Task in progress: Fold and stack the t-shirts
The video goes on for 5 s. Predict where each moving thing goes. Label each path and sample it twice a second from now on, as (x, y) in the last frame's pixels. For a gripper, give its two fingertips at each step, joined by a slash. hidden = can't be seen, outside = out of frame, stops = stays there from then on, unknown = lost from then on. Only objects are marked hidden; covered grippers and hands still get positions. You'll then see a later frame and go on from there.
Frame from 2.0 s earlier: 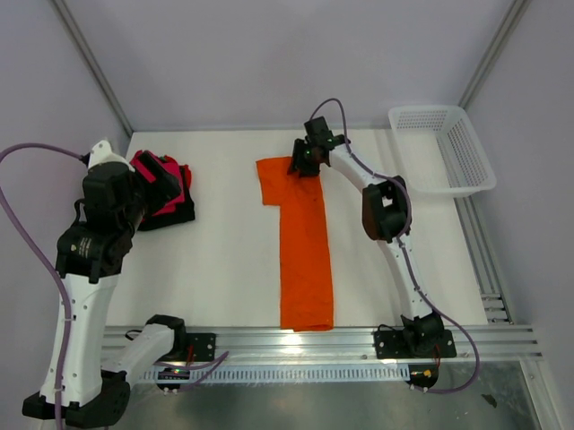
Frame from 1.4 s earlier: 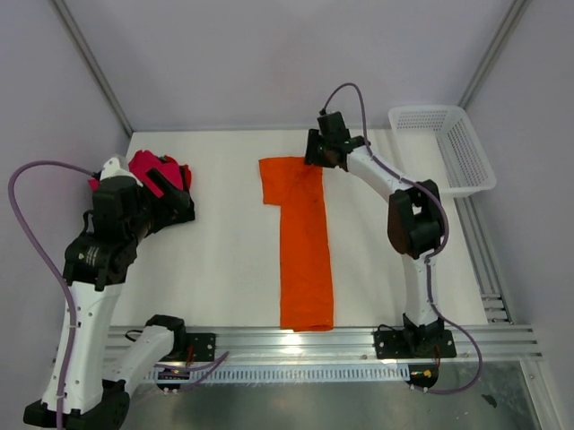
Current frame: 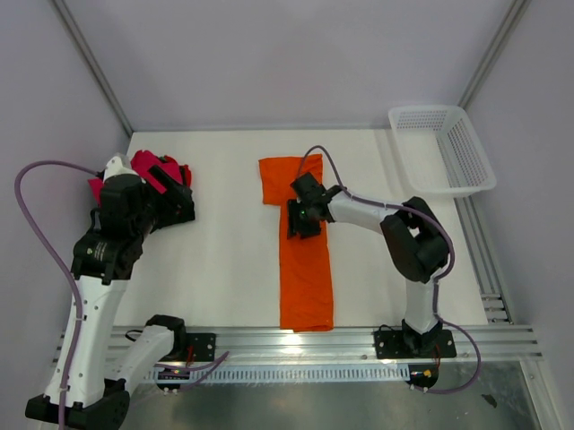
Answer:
orange t-shirt: (300, 235) (290, 228) stops
robot's left gripper: (166, 207)/(189, 188) (164, 207)/(187, 188) (162, 207)/(185, 189) (176, 208)/(199, 191) (198, 202)/(219, 186) (204, 196)/(225, 181) (204, 195)/(224, 180) (199, 195)/(220, 181) (198, 195)/(219, 181) (197, 196)/(219, 182) (218, 254)/(235, 237)
robot's right gripper: (289, 237)/(301, 237) (277, 225)/(289, 225) (280, 223)/(292, 222) (292, 223)/(305, 223) (318, 278)/(329, 283) (321, 294)/(331, 301) (312, 298)/(320, 306) (302, 294)/(310, 302) (299, 296)/(306, 302) (301, 302)/(301, 302) (301, 302)/(301, 302)

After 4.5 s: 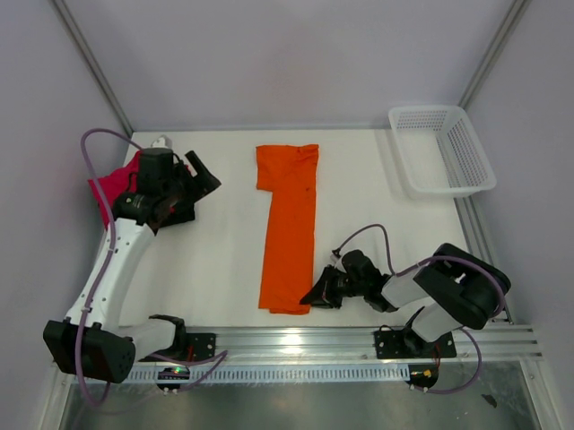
orange t-shirt: (289, 224) (289, 224) (289, 224) (289, 224) (289, 224) (289, 224) (289, 223) (289, 222) (289, 220) (290, 215) (291, 207)
robot's left gripper: (197, 196)/(219, 182) (219, 257)/(236, 241) (231, 288)/(247, 271) (249, 296)/(268, 283) (264, 297)/(283, 285) (260, 303)/(280, 290) (254, 306)/(273, 292) (262, 306)/(281, 293) (273, 300)/(274, 300) (276, 297)/(276, 297) (282, 269)/(282, 269)
robot's right gripper: (301, 302)/(301, 302) (300, 301)/(301, 302) (300, 301)/(301, 301) (301, 301)/(302, 302) (300, 300)/(301, 300) (302, 301)/(303, 301) (298, 295)/(298, 295) (299, 295)/(299, 295) (300, 295)/(300, 295) (302, 293)/(302, 293) (297, 279)/(298, 279)

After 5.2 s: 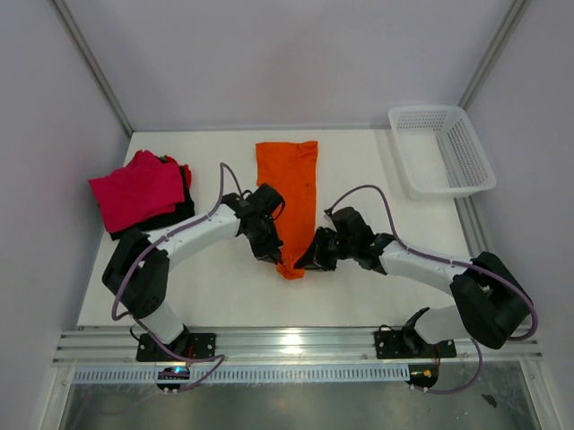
orange t-shirt: (291, 203) (291, 193) (291, 189) stops
robot's left gripper: (281, 262)/(281, 262) (284, 237)/(284, 237) (282, 206)/(282, 206) (279, 198)/(280, 198) (279, 202)/(280, 202) (267, 210)/(275, 207) (262, 220)/(270, 217) (259, 230)/(267, 227) (262, 233)/(269, 231) (265, 239)/(272, 236) (265, 240)/(272, 236)
robot's right gripper: (296, 266)/(296, 266) (308, 232)/(308, 232) (307, 215)/(307, 215) (306, 202)/(306, 202) (306, 204)/(307, 204) (311, 206)/(311, 206) (309, 209)/(314, 212) (309, 209)/(314, 212) (303, 195)/(311, 201) (305, 156)/(311, 163) (312, 203)/(320, 208)

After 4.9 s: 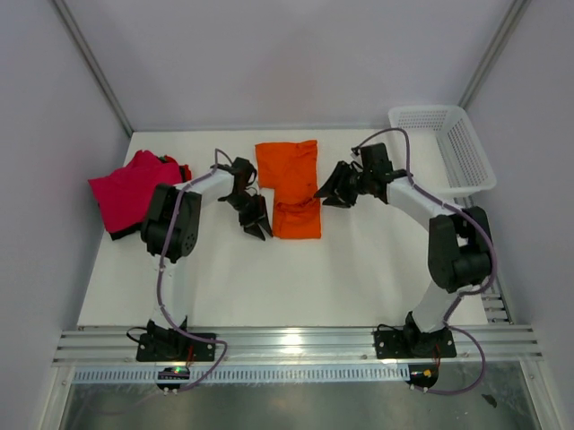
robot's left gripper: (265, 240)/(272, 237) (265, 239)/(272, 236) (254, 220)/(262, 218) (253, 216)/(261, 214) (254, 217)/(262, 215) (252, 216)/(259, 214) (250, 224)/(258, 222) (252, 224)/(259, 221) (253, 215)/(261, 213) (251, 216)/(258, 213) (247, 212)/(255, 210)
robot's right gripper: (315, 196)/(322, 202) (297, 218)/(305, 222) (289, 206)/(297, 210) (291, 210)/(300, 213) (293, 214)/(301, 217) (288, 208)/(297, 211) (305, 176)/(313, 179) (317, 208)/(326, 211) (321, 255)/(328, 261) (313, 240)/(318, 247) (314, 222)/(321, 228)

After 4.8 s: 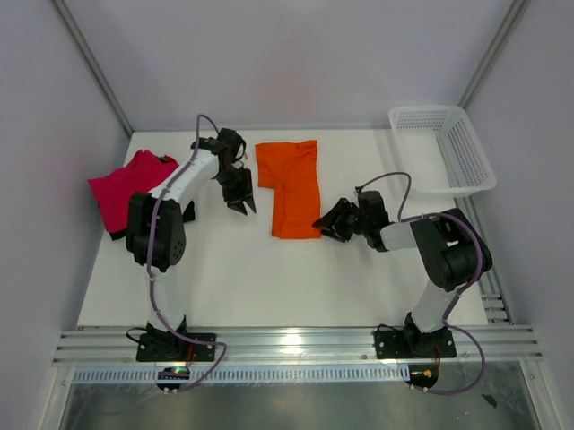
robot's left gripper: (248, 213)/(255, 211) (245, 213)/(252, 211) (246, 213)/(253, 211) (246, 214)/(253, 212) (245, 228)/(253, 225) (256, 248)/(262, 243) (270, 232)/(275, 227) (265, 237)/(279, 225) (268, 242)/(281, 230) (278, 234)/(279, 234) (278, 236)/(278, 235)
robot's right gripper: (314, 225)/(321, 231) (316, 226)/(319, 228) (315, 231)/(321, 236) (312, 234)/(318, 239) (312, 238)/(313, 238) stops

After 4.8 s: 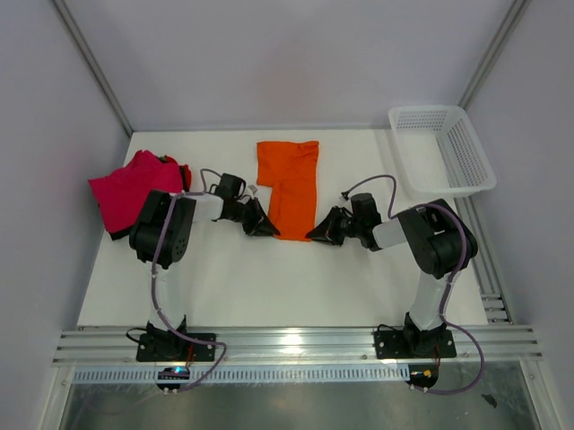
orange t-shirt: (290, 187) (293, 202) (296, 210) (296, 203) (293, 189) (291, 181) (291, 174) (291, 172) (288, 168) (283, 163) (280, 159)
robot's left gripper: (279, 234)/(279, 234) (281, 247)/(281, 247) (283, 251)/(283, 251) (290, 225)/(290, 225) (285, 184)/(285, 184) (283, 167)/(283, 167) (297, 138)/(297, 138) (296, 146)/(296, 146) (285, 152)/(285, 152) (283, 140)/(283, 140) (269, 132)/(269, 132)
robot's right gripper: (308, 237)/(308, 237) (311, 251)/(311, 251) (316, 265)/(317, 265) (311, 245)/(312, 245) (313, 200)/(314, 200) (316, 173)/(317, 173) (323, 159)/(324, 159) (323, 161)/(323, 162) (316, 162)/(317, 162) (312, 155)/(313, 156) (304, 136)/(305, 137)

